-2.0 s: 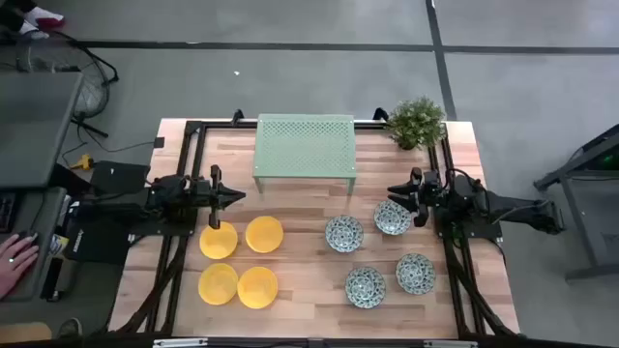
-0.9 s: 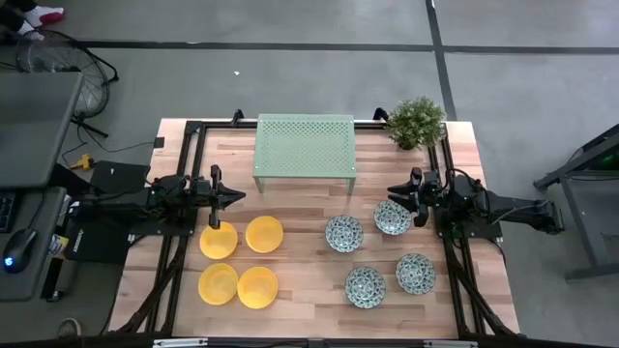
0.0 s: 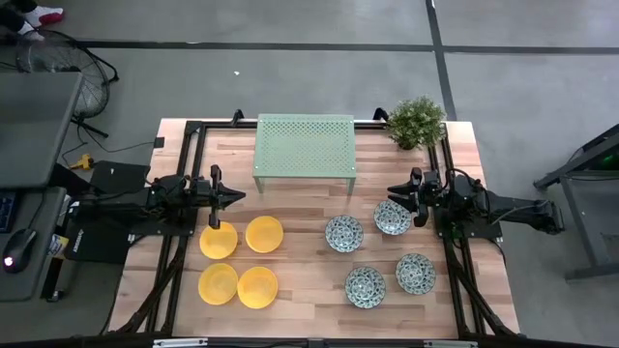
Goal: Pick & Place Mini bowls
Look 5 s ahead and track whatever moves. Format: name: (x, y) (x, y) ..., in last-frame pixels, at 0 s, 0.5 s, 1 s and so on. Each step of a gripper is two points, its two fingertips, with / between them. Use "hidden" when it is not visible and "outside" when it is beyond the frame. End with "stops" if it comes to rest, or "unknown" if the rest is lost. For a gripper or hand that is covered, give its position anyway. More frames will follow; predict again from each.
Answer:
robot's right gripper: (388, 196)/(387, 190) (388, 196)/(387, 190) (387, 196)/(387, 190) (387, 196)/(387, 190) (387, 196)/(387, 190) (388, 196)/(387, 190) (388, 197)/(387, 191) (393, 193)/(393, 187) (391, 195)/(393, 189) (398, 205)/(398, 198) (398, 205)/(397, 198)

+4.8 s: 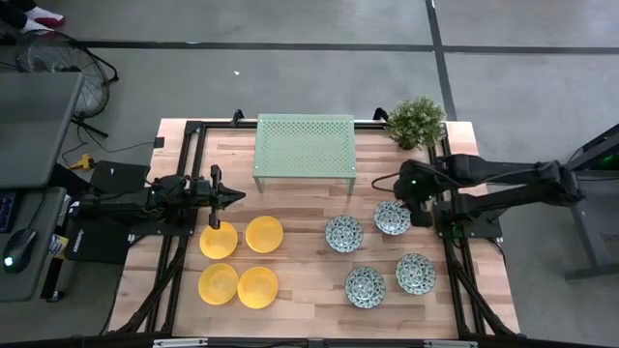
robot's right gripper: (399, 207)/(397, 200) (397, 205)/(397, 196) (399, 203)/(405, 195) (403, 206)/(410, 200) (402, 210)/(409, 204) (401, 210)/(407, 205) (402, 210)/(408, 205) (402, 210)/(408, 205) (403, 209)/(406, 206) stops

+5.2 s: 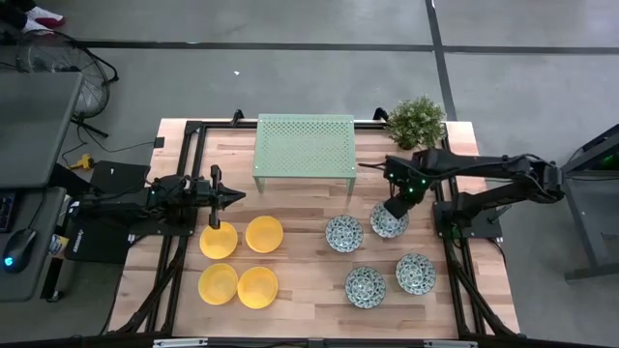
blue patterned mini bowl: (389, 219) (388, 216) (375, 203) (363, 190) (359, 186) (368, 195) (374, 205) (376, 199) stops
robot's right gripper: (402, 207)/(402, 207) (400, 204)/(400, 204) (392, 196)/(392, 196) (380, 182)/(380, 182) (363, 156)/(363, 156) (369, 154)/(369, 154) (386, 172)/(386, 172) (393, 186)/(393, 186) (390, 196)/(398, 192) (388, 200)/(397, 197) (388, 200)/(394, 198)

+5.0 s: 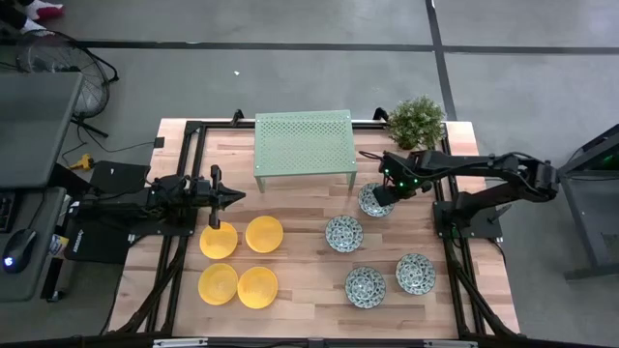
blue patterned mini bowl: (376, 199) (374, 204) (376, 207) (377, 198) (368, 178) (348, 156) (338, 142) (338, 139) (337, 138) stops
robot's right gripper: (388, 200)/(394, 198) (390, 200)/(390, 200) (391, 201)/(391, 201) (391, 193)/(391, 193) (382, 172)/(382, 172) (361, 149)/(361, 149) (351, 136)/(351, 136) (352, 135)/(352, 135) (351, 135)/(351, 135) (348, 135)/(352, 134) (356, 134)/(360, 132)

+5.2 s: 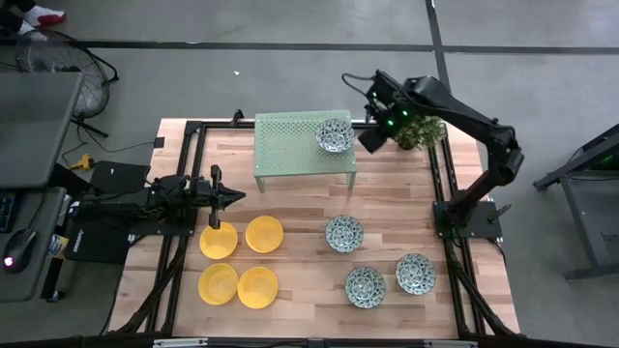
robot's right gripper: (372, 143)/(376, 140) (396, 172)/(400, 167) (418, 217)/(421, 212) (426, 245)/(427, 239) (428, 274)/(426, 268) (421, 296)/(418, 281) (412, 297)/(409, 283) (407, 297)/(406, 285) (406, 293)/(406, 286) (407, 290)/(407, 288) (409, 284)/(409, 283)

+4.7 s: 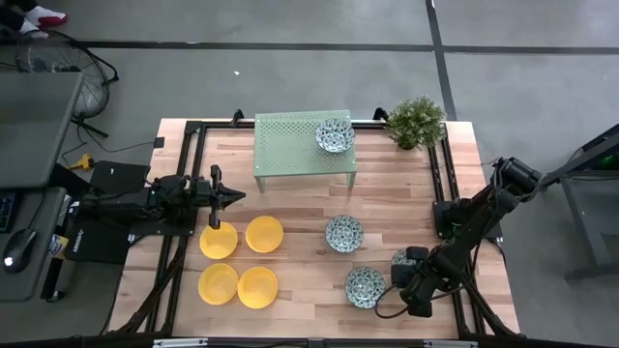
blue patterned mini bowl: (410, 268) (411, 265) (411, 264) (410, 264) (410, 267) (411, 268) (411, 266) (412, 264) (413, 261) (405, 245) (392, 219)
robot's right gripper: (407, 290)/(407, 288) (410, 280)/(410, 280) (409, 280)/(409, 279) (407, 283)/(407, 283) (403, 286)/(404, 286) (401, 292)/(404, 281) (398, 288)/(401, 278) (402, 282)/(402, 281) (405, 276)/(406, 276) (409, 272)/(409, 272) (404, 252)/(404, 252)

